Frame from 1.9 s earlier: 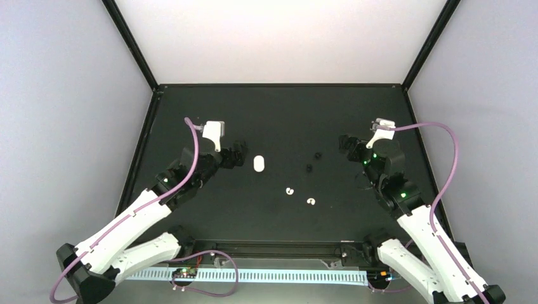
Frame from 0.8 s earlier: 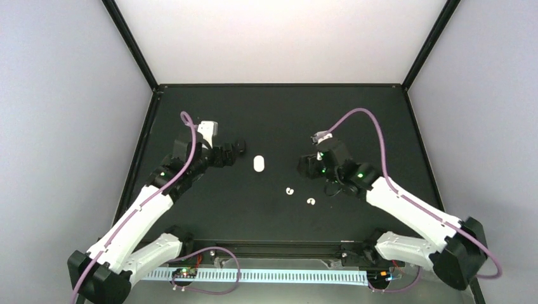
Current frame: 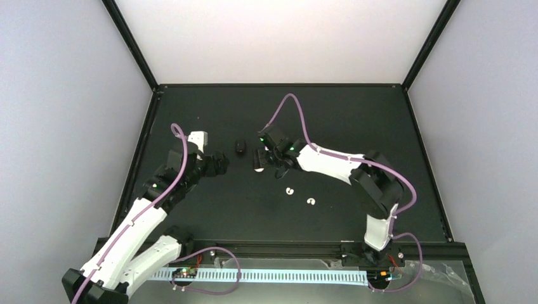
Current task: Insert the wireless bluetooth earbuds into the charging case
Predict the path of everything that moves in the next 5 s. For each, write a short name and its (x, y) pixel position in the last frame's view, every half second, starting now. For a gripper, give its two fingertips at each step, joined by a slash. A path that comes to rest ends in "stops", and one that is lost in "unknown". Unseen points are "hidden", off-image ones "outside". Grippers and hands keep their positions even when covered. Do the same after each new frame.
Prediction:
white charging case: (259, 164) (259, 164) (259, 164) (260, 164) (268, 169) (281, 181) (275, 181) stops
left gripper: (228, 170)/(228, 159) (229, 170)/(229, 159) (229, 170)/(229, 159) (229, 170)/(229, 159) (231, 170)/(231, 159) (237, 171)/(237, 161) (245, 173)/(244, 166) (263, 179)/(267, 169) (274, 186)/(280, 177) stops
right gripper: (255, 167)/(254, 154) (250, 165)/(246, 152) (251, 165)/(247, 153) (253, 166)/(249, 155) (261, 173)/(257, 161) (275, 183)/(271, 171) (272, 180)/(270, 167) (295, 185)/(295, 173) (304, 190)/(305, 177) (304, 188)/(306, 174) (304, 185)/(306, 171)

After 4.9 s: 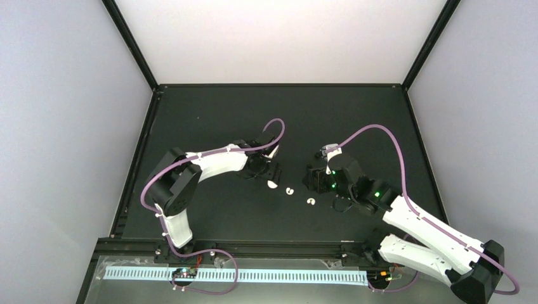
white charging case: (272, 180) (272, 179) (272, 179) (272, 179) (272, 179) (273, 178) (274, 178) hidden (280, 170) stops
left gripper: (274, 183)/(280, 176) (271, 174)/(279, 175) (235, 173)/(238, 164) (230, 177)/(231, 165) (231, 179)/(233, 167) stops
right gripper: (304, 185)/(306, 171) (303, 184)/(305, 170) (270, 174)/(269, 161) (262, 175)/(259, 163) (262, 176)/(257, 165) (264, 180)/(258, 169) (269, 181)/(264, 170) (272, 173)/(267, 161) (265, 164)/(262, 152) (268, 167)/(265, 156) (273, 171)/(268, 161)

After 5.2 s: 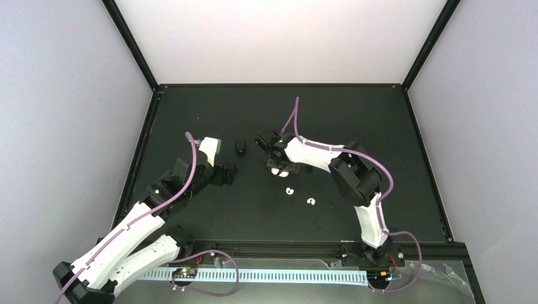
white charging case: (280, 170) (282, 172) (281, 171) (280, 165) (281, 153) (284, 151) stops
left gripper: (234, 181)/(236, 169) (233, 180)/(235, 169) (232, 180)/(236, 169) (236, 180)/(238, 168) (266, 173)/(247, 164) (282, 157)/(264, 149) (283, 155)/(265, 149) (286, 150)/(269, 147) (288, 149)/(274, 144) stops
right gripper: (277, 174)/(271, 165) (278, 175)/(277, 166) (278, 174)/(279, 166) (278, 167)/(279, 159) (279, 155)/(281, 147) (282, 153)/(284, 145) (283, 152)/(286, 143) (283, 150)/(285, 141) stops

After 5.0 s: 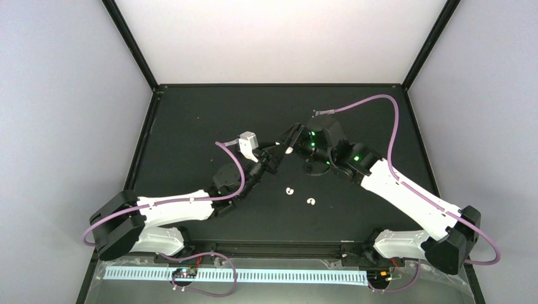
white charging case: (284, 147) (283, 145) (270, 145) (274, 172) (279, 179) stops
left gripper: (287, 147)/(277, 143) (286, 145)/(277, 141) (273, 148)/(263, 144) (276, 177)/(268, 169) (279, 183)/(273, 174) (282, 187)/(277, 177) (281, 187)/(276, 177) stops
right gripper: (282, 149)/(283, 139) (282, 147)/(282, 136) (302, 132)/(300, 122) (298, 173)/(308, 153) (292, 179)/(302, 158) (287, 183)/(297, 162) (289, 181)/(300, 162) (293, 180)/(304, 163) (291, 185)/(300, 167) (288, 183)/(294, 169) (286, 180)/(289, 171)

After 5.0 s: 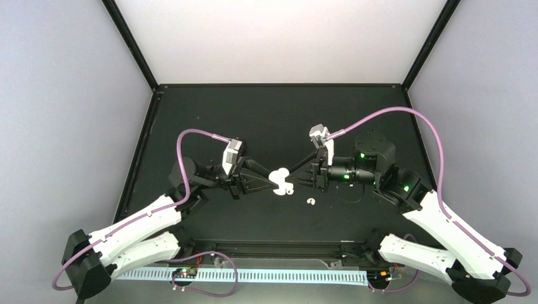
white charging case: (280, 181) (284, 180) (291, 173) (299, 178) (303, 185) (298, 186) stops
left gripper: (278, 186)/(273, 175) (279, 188)/(274, 174) (278, 192)/(275, 168) (277, 195)/(276, 165) (277, 201)/(277, 167) (288, 201)/(288, 172) (292, 197)/(291, 176) stops
right gripper: (286, 180)/(288, 171) (288, 176)/(291, 171) (296, 170)/(299, 166) (304, 177)/(306, 171) (306, 188)/(307, 181) (302, 188)/(303, 181) stops

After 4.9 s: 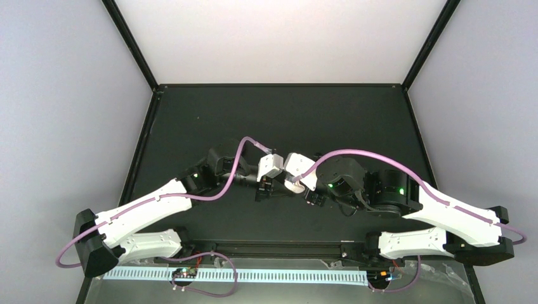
white charging case: (295, 183) (295, 183) (295, 184) (297, 178) (298, 173) (298, 172) (298, 171) (286, 194) (270, 225) (268, 232) (269, 232)
left gripper: (294, 195)/(292, 179) (294, 196)/(292, 178) (294, 197)/(292, 175) (295, 196)/(291, 168) (296, 192)/(291, 164) (301, 182)/(294, 165) (302, 179)/(295, 165) (300, 178)/(293, 165) (297, 177)/(290, 165) (270, 176)/(258, 164) (241, 173)/(222, 161)
right gripper: (300, 185)/(301, 178) (300, 185)/(301, 178) (300, 185)/(301, 178) (301, 180)/(302, 174) (302, 176)/(303, 169) (300, 175)/(302, 168) (300, 175)/(302, 168) (300, 175)/(303, 168) (301, 176)/(305, 168) (286, 200)/(286, 189) (261, 232)/(255, 219)

